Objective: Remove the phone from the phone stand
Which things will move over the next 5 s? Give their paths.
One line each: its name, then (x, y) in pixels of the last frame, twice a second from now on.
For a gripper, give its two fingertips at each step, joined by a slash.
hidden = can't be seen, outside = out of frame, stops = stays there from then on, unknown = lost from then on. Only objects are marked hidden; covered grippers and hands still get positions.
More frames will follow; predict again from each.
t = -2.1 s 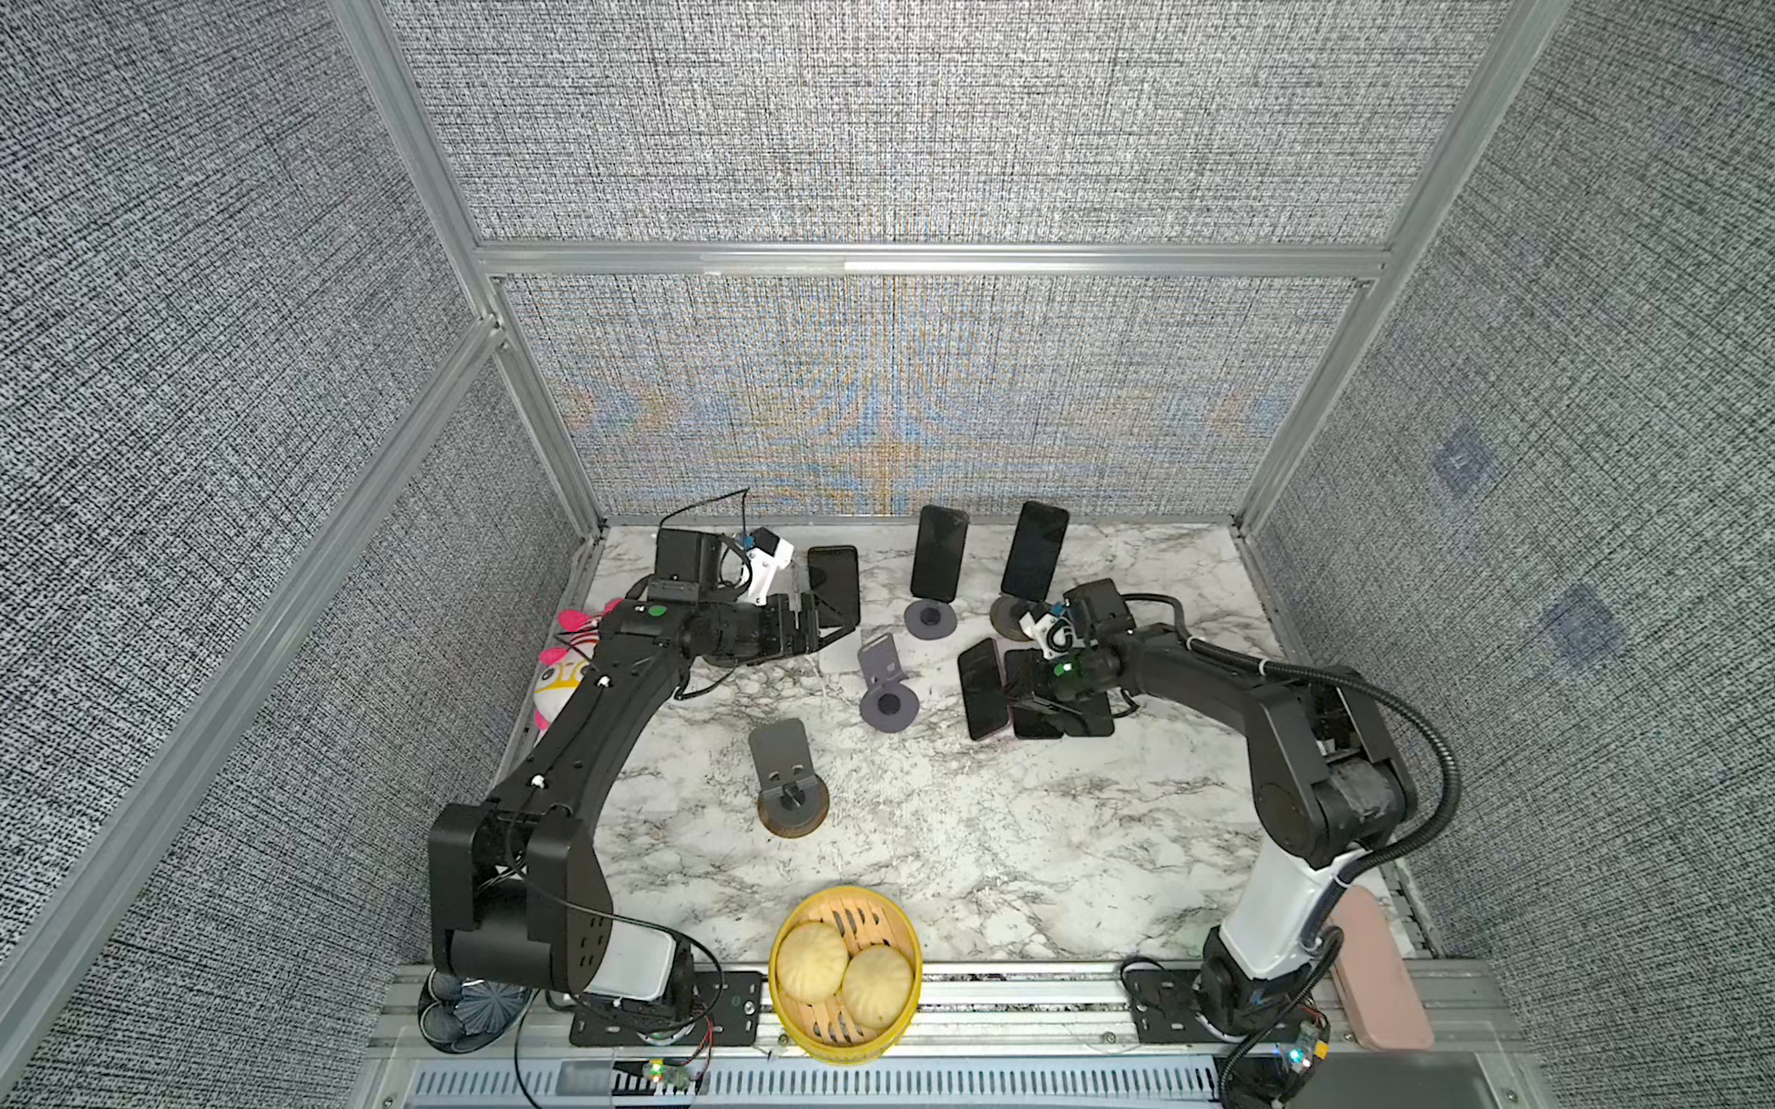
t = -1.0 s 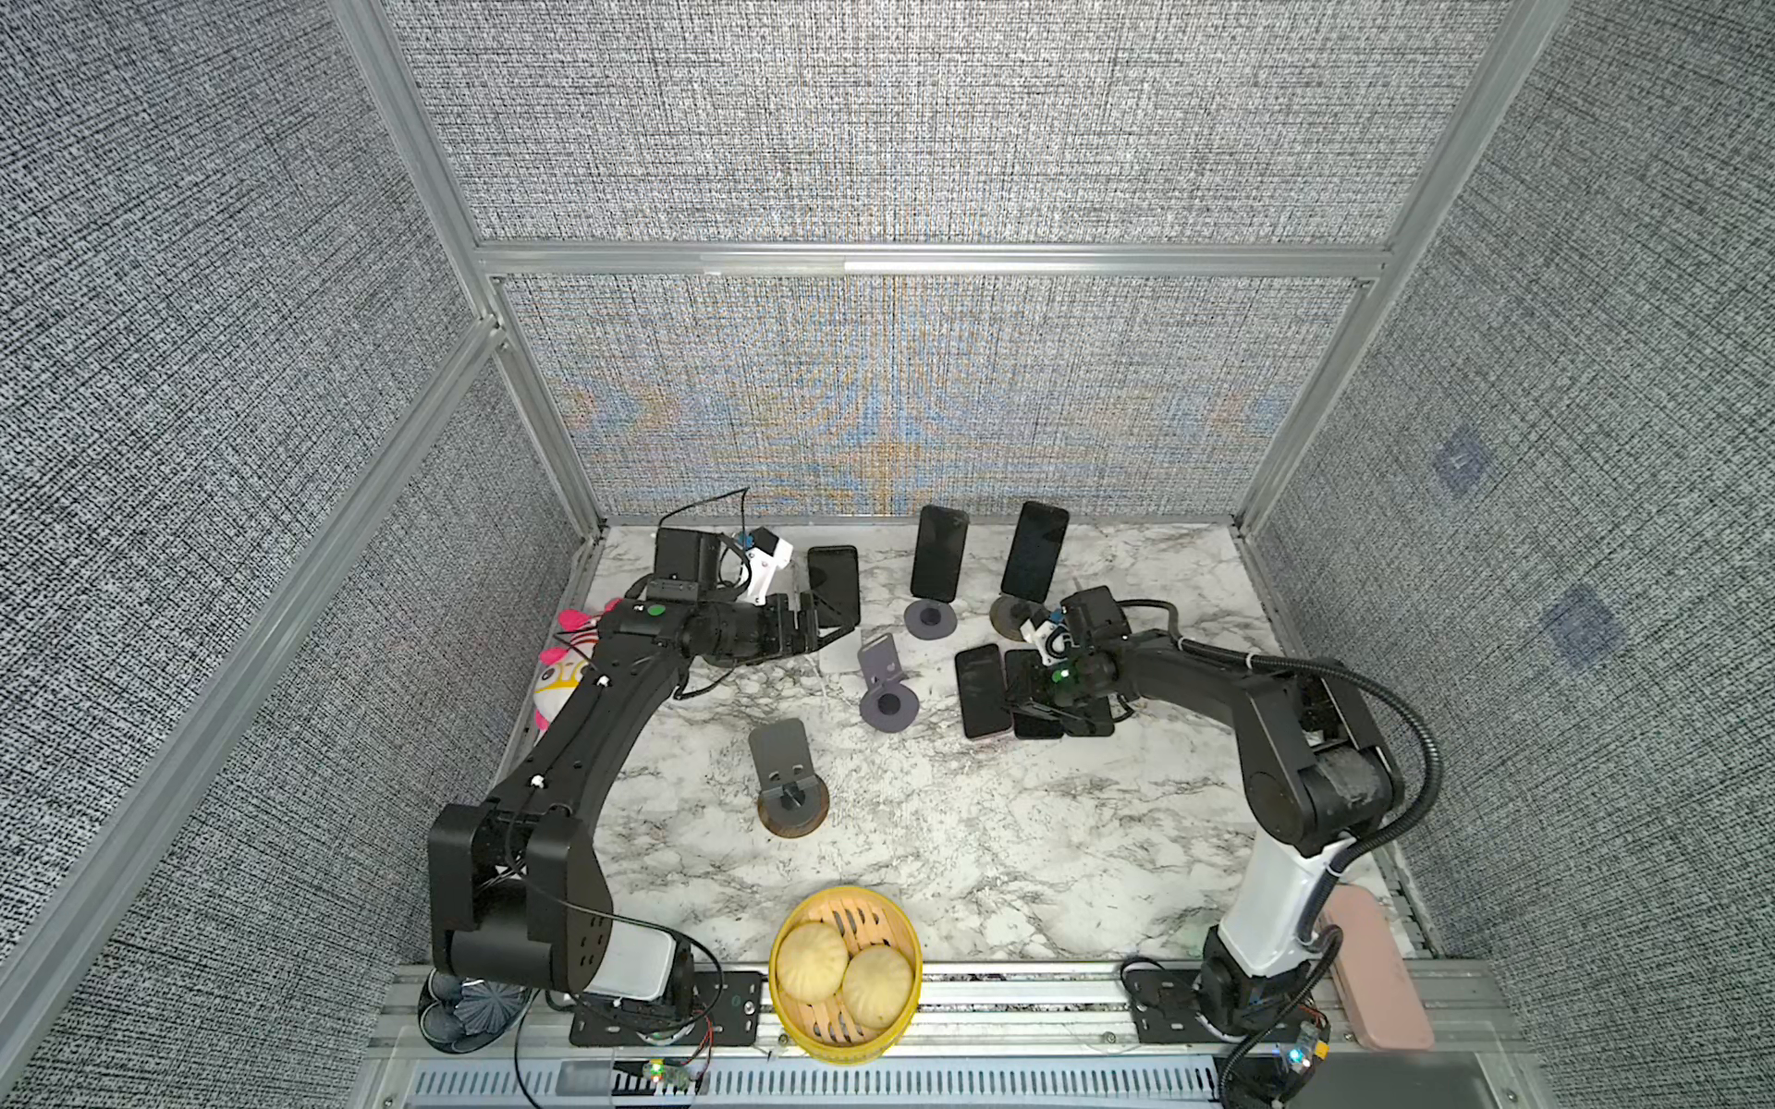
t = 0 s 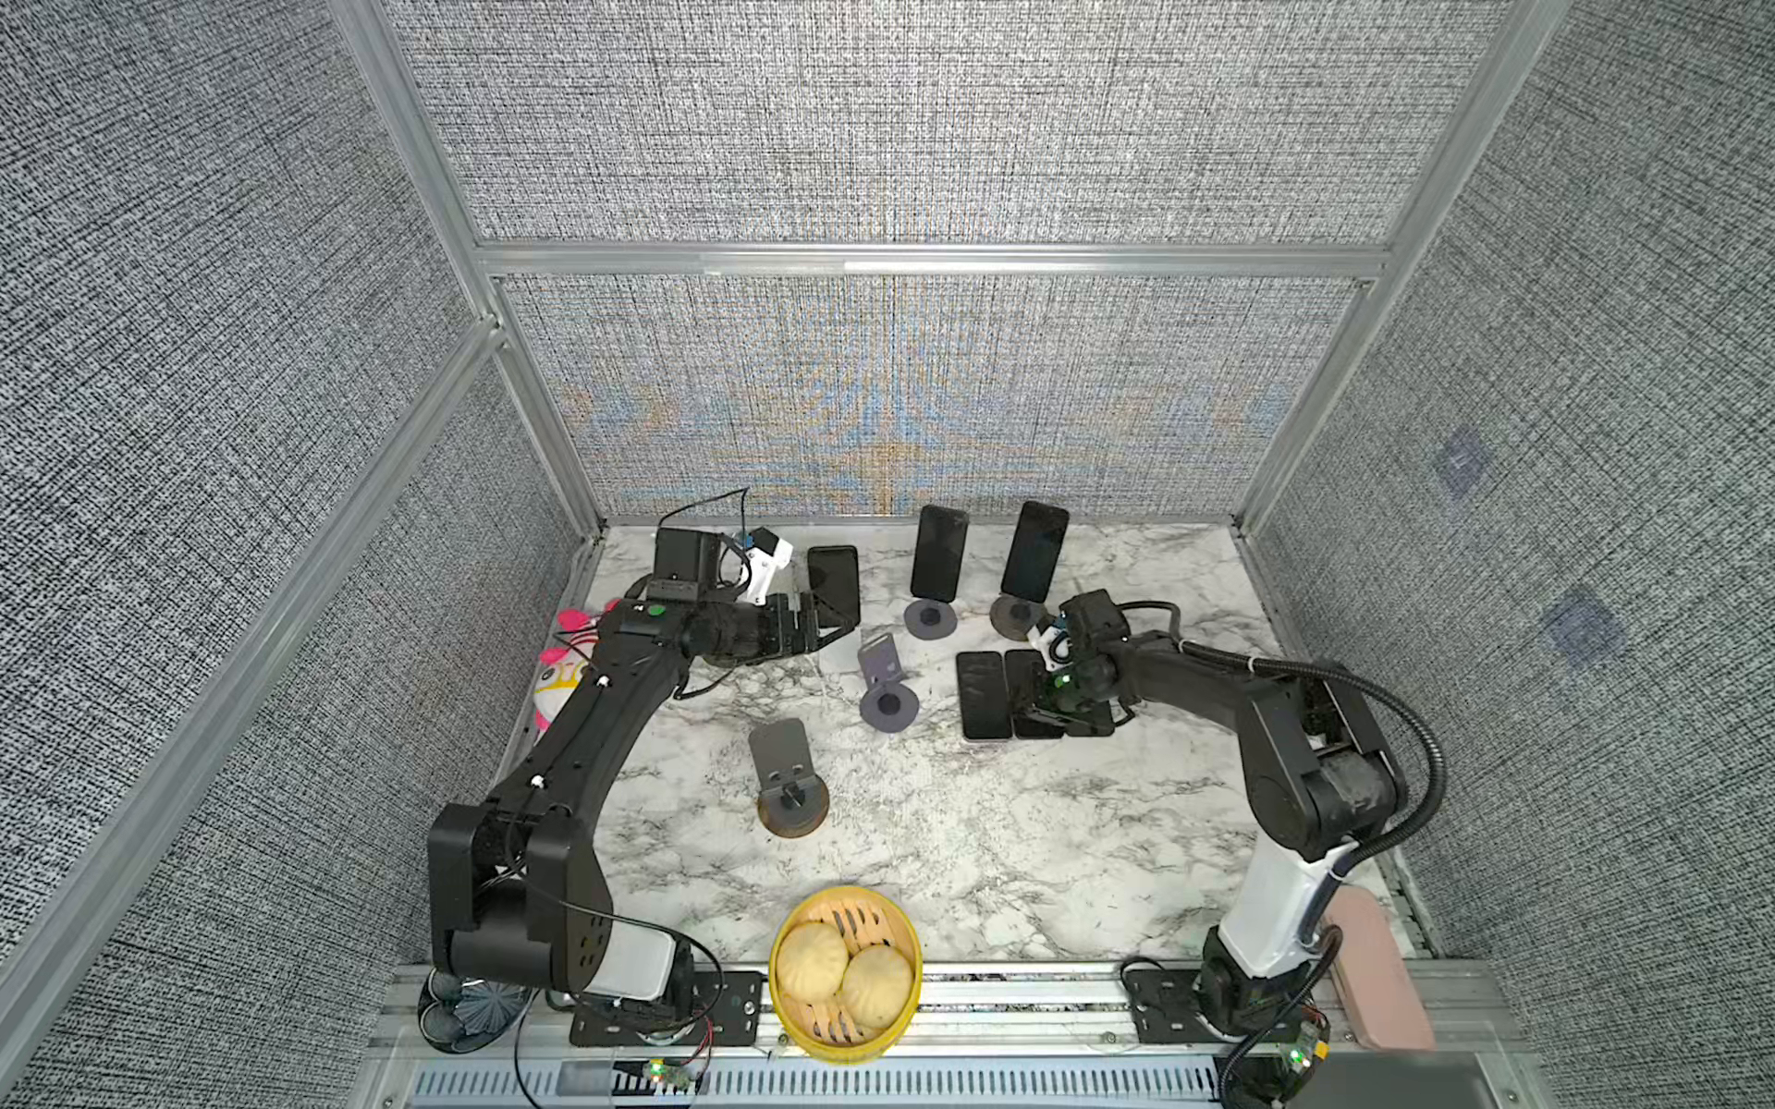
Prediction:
robot's left gripper: (805, 637)/(851, 626) (804, 637)/(850, 626) (763, 621)/(824, 617) (785, 584)/(856, 586) (805, 549)/(874, 551) (805, 560)/(871, 560) (807, 570)/(872, 568) (815, 571)/(865, 569) (811, 572)/(860, 571) (793, 553)/(846, 552) (771, 561)/(828, 562)
robot's right gripper: (1010, 709)/(1019, 711) (1012, 706)/(1021, 708) (1027, 718)/(1049, 722) (1012, 731)/(1053, 737) (1022, 757)/(1065, 761) (1024, 763)/(1067, 767) (1024, 767)/(1068, 770) (1026, 765)/(1069, 768) (1027, 765)/(1070, 769) (1028, 758)/(1070, 761) (1034, 742)/(1074, 742)

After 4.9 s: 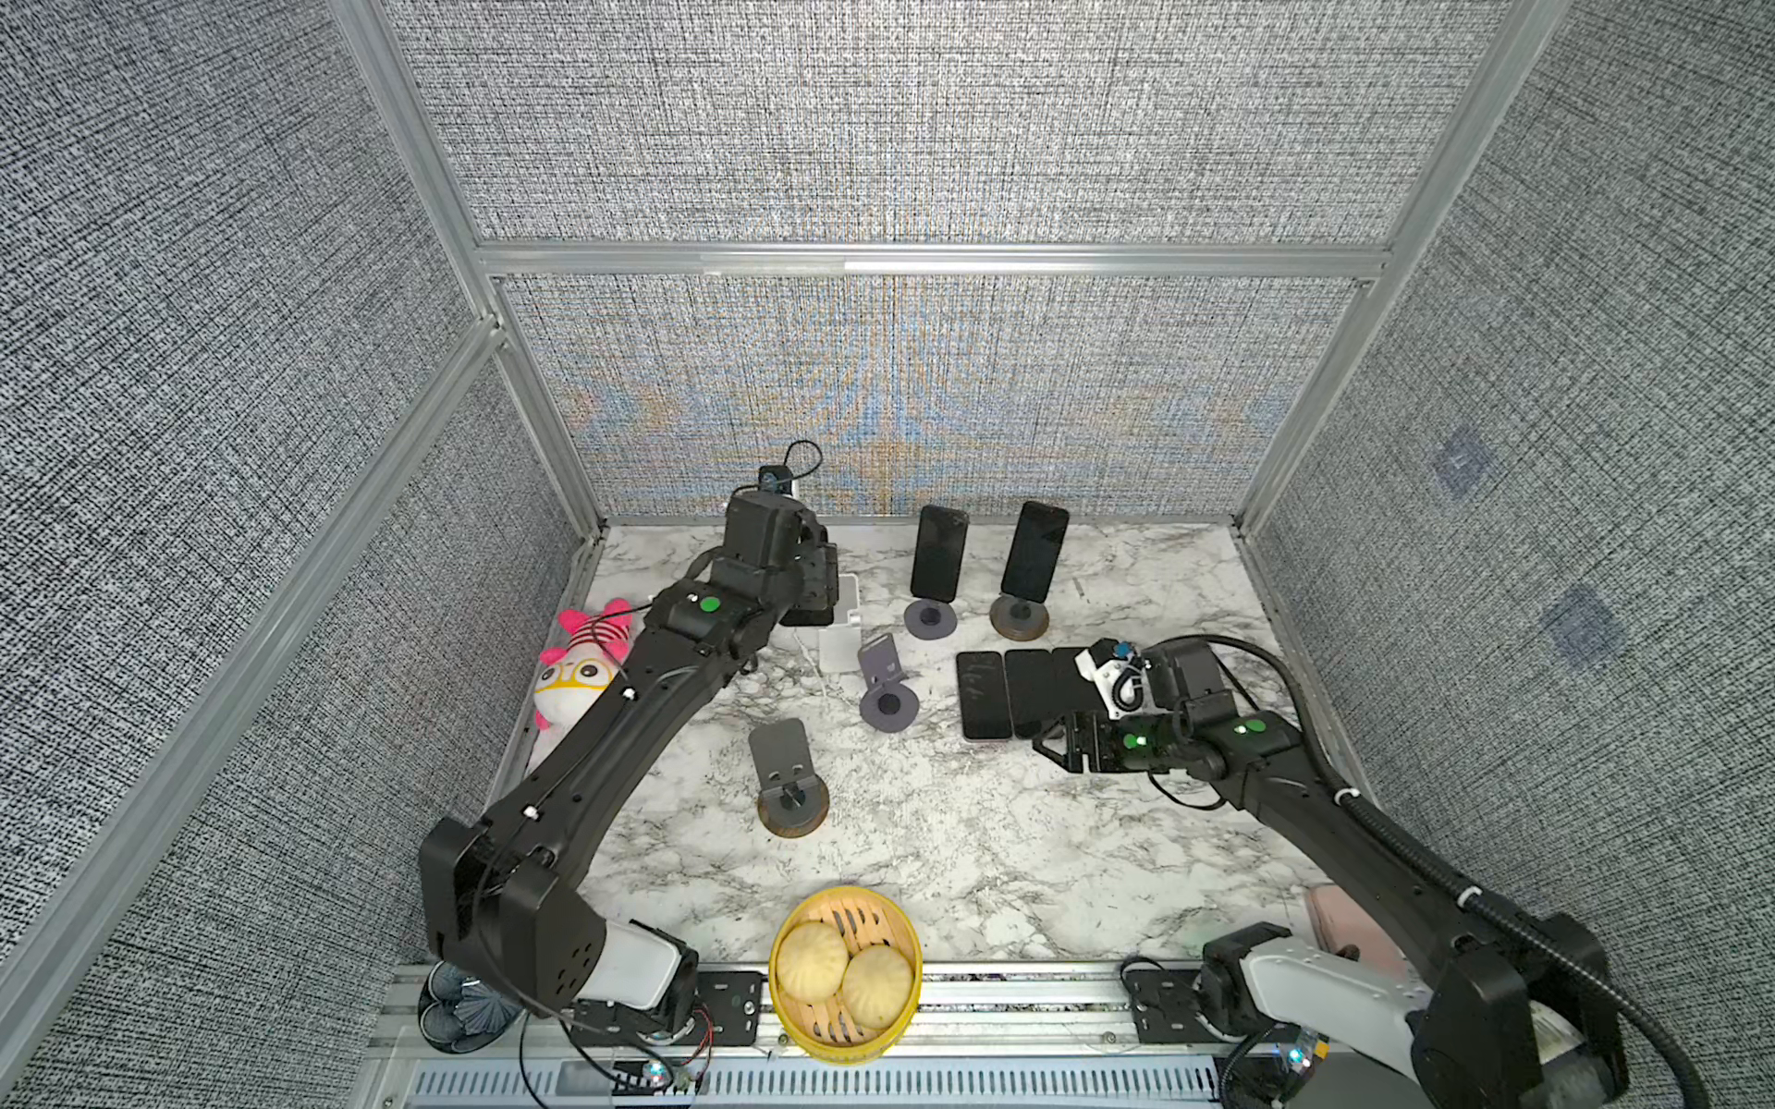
black phone: (810, 585) (835, 623) (880, 652) (886, 656) (890, 660) (891, 660) (895, 660) (922, 667) (973, 710) (997, 777) (1006, 808)
robot's left gripper: (772, 556)/(829, 557) (811, 605)/(860, 604) (860, 633)/(899, 629) (869, 642)/(906, 637) (870, 643)/(906, 636) (869, 640)/(906, 634) (864, 637)/(913, 630) (862, 636)/(911, 629) (854, 631)/(904, 625) stops
robot's right gripper: (1034, 743)/(1074, 744) (1011, 734)/(1044, 724) (937, 700)/(958, 690) (905, 680)/(923, 672) (903, 679)/(913, 676) (906, 674)/(908, 673) (908, 675)/(910, 674) (938, 679)/(940, 678) (1011, 733)/(1013, 733) (1032, 823)/(1033, 824) (1017, 814)/(1019, 815)

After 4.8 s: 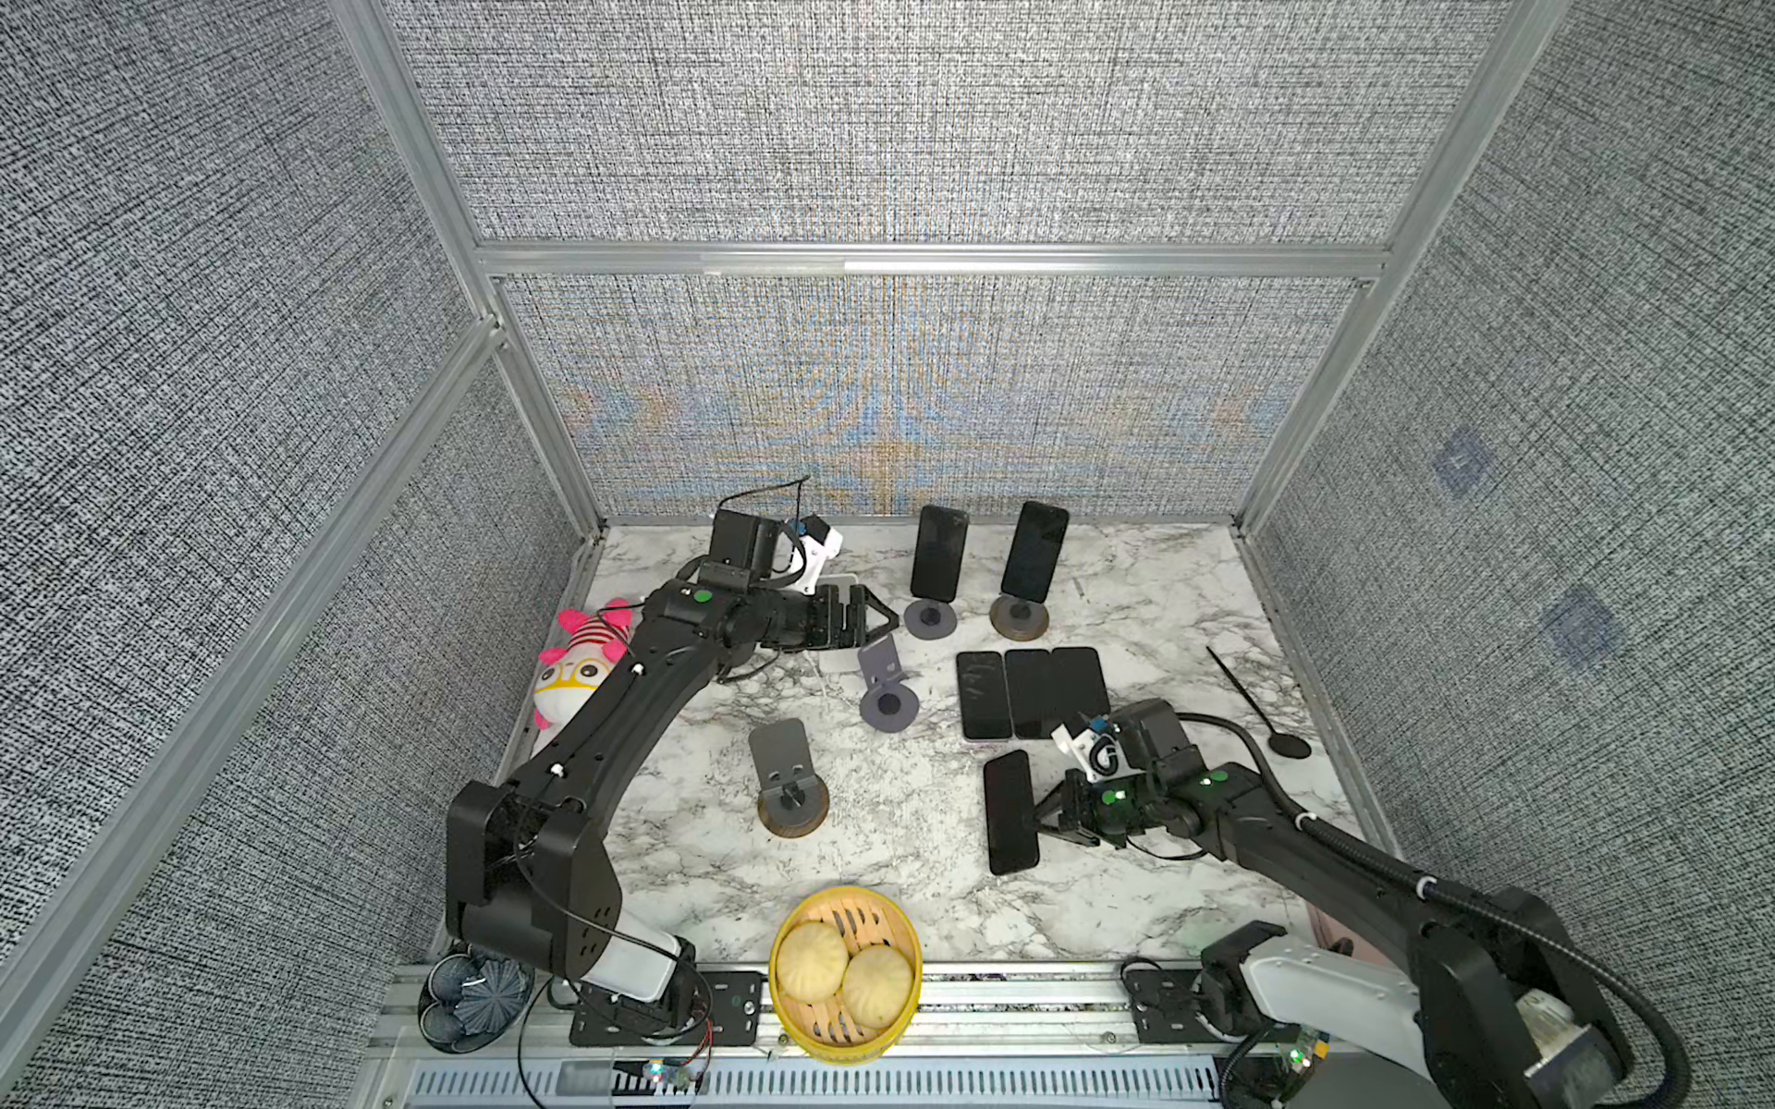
robot's left gripper: (844, 628)/(895, 622) (844, 627)/(895, 622) (844, 628)/(895, 623) (844, 628)/(895, 623) (844, 628)/(895, 623) (844, 628)/(895, 623) (844, 628)/(895, 623) (837, 625)/(891, 622) (823, 616)/(886, 626) (869, 580)/(934, 603) (915, 524)/(976, 543)
robot's right gripper: (1025, 821)/(1026, 822) (1015, 809)/(1017, 810) (1014, 808)/(1014, 809) (1012, 808)/(1016, 812) (1010, 806)/(1018, 810) (1012, 807)/(1023, 813) (1016, 802)/(1028, 808) (1023, 806)/(1037, 809) (1031, 786)/(1052, 789) (1025, 781)/(1070, 788) (1048, 778)/(1103, 783)

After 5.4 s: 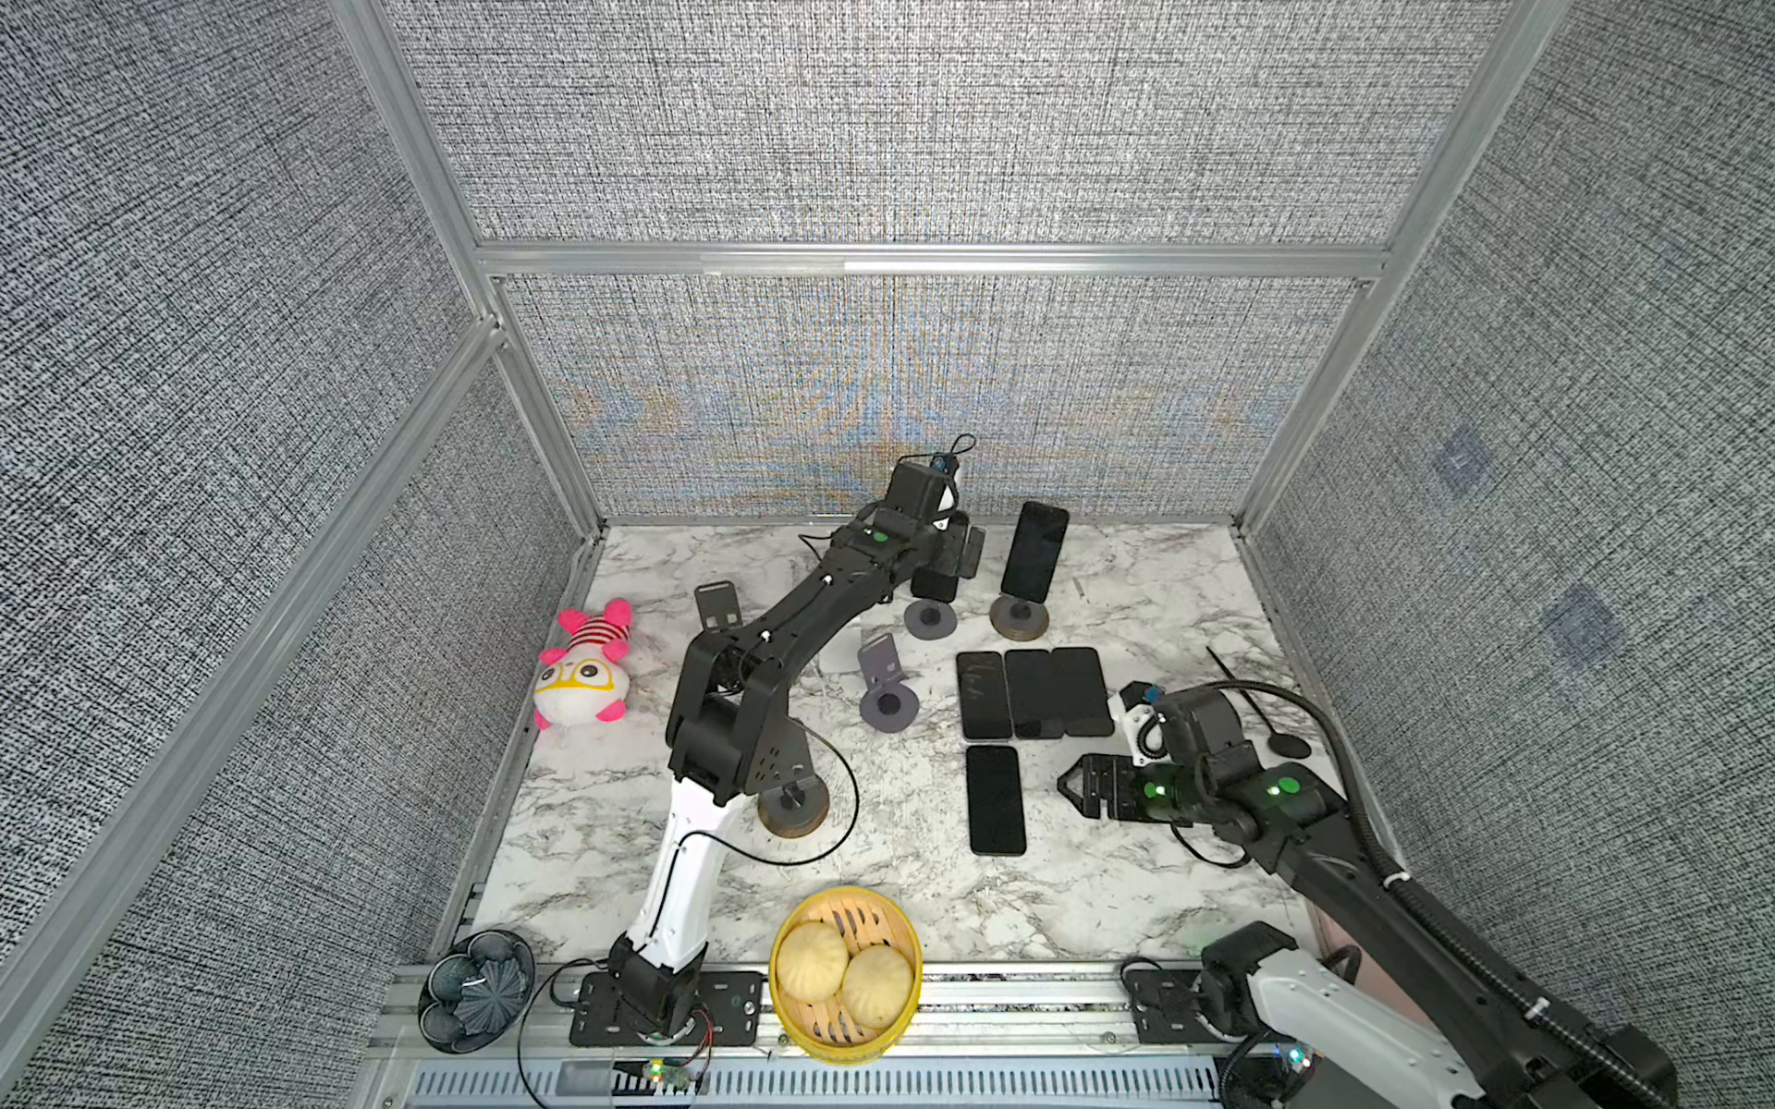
black phone: (937, 554) (939, 555) (943, 557) (943, 557) (943, 557) (943, 557) (943, 557) (941, 559) (939, 562) (938, 565) (892, 626)
robot's left gripper: (919, 526)/(978, 544) (918, 542)/(966, 555) (922, 545)/(959, 555) (923, 534)/(957, 542) (907, 532)/(968, 545) (915, 537)/(976, 544) (915, 540)/(966, 544) (918, 538)/(962, 542) (914, 535)/(959, 538) (917, 540)/(963, 543) (871, 613)/(910, 609)
robot's right gripper: (1061, 784)/(1116, 788) (1069, 789)/(1124, 794) (1072, 791)/(1126, 795) (1072, 789)/(1126, 794) (1074, 786)/(1127, 790) (1073, 786)/(1126, 790) (1072, 786)/(1125, 791) (1074, 786)/(1127, 790) (1073, 785)/(1126, 789) (1051, 756)/(1098, 752) (1028, 726)/(1058, 719)

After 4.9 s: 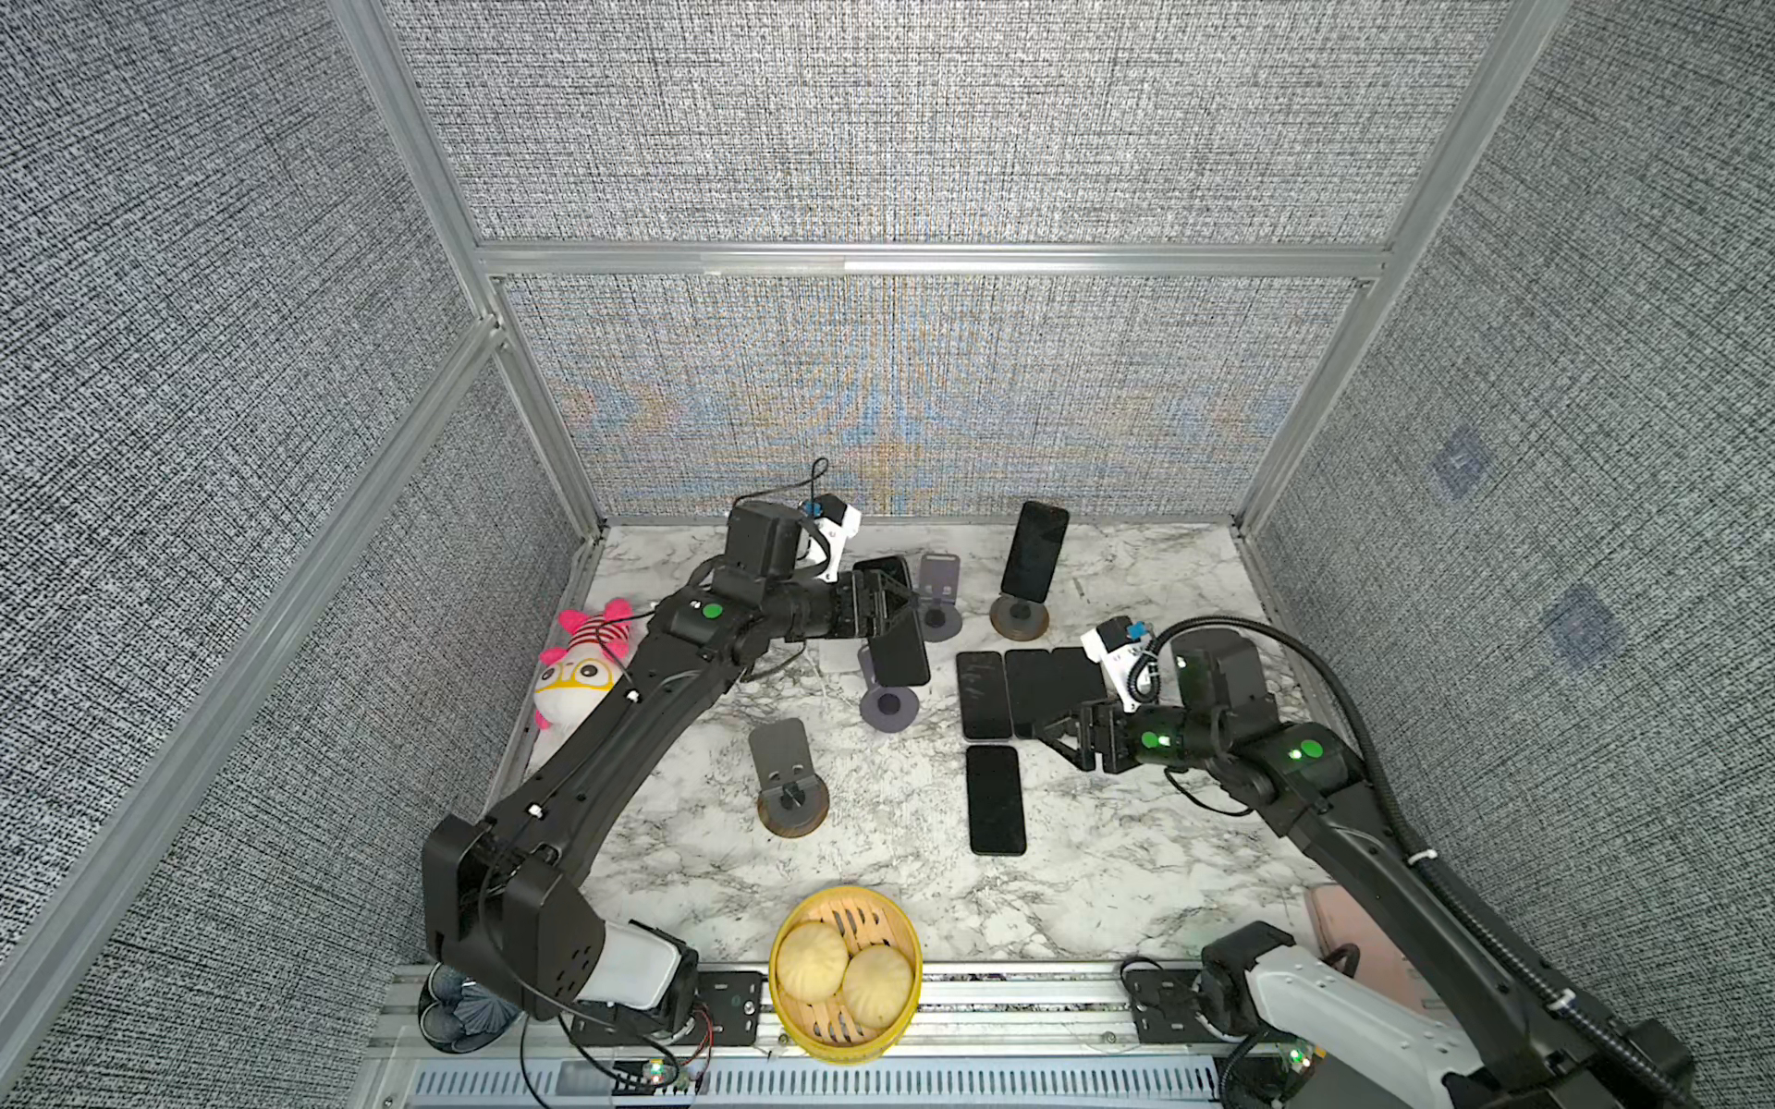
black phone: (893, 621) (885, 660) (896, 676) (898, 674) (900, 675) (903, 676) (906, 676) (927, 683) (993, 715) (1071, 801) (1062, 810)
robot's left gripper: (874, 604)/(914, 601) (870, 645)/(907, 640) (882, 663)/(914, 654) (885, 660)/(917, 652) (887, 662)/(919, 653) (889, 664)/(921, 655) (885, 666)/(929, 653) (884, 662)/(928, 650) (881, 664)/(926, 654) (905, 719)/(962, 720) (938, 771)/(997, 771)
robot's right gripper: (1034, 729)/(1066, 721) (971, 727)/(997, 721) (915, 695)/(936, 692) (915, 691)/(927, 690) (915, 692)/(923, 691) (917, 692)/(919, 691) (919, 693)/(921, 693) (935, 693)/(937, 693) (1008, 731)/(1010, 731) (1084, 810)/(1086, 811) (1075, 819)/(1076, 820)

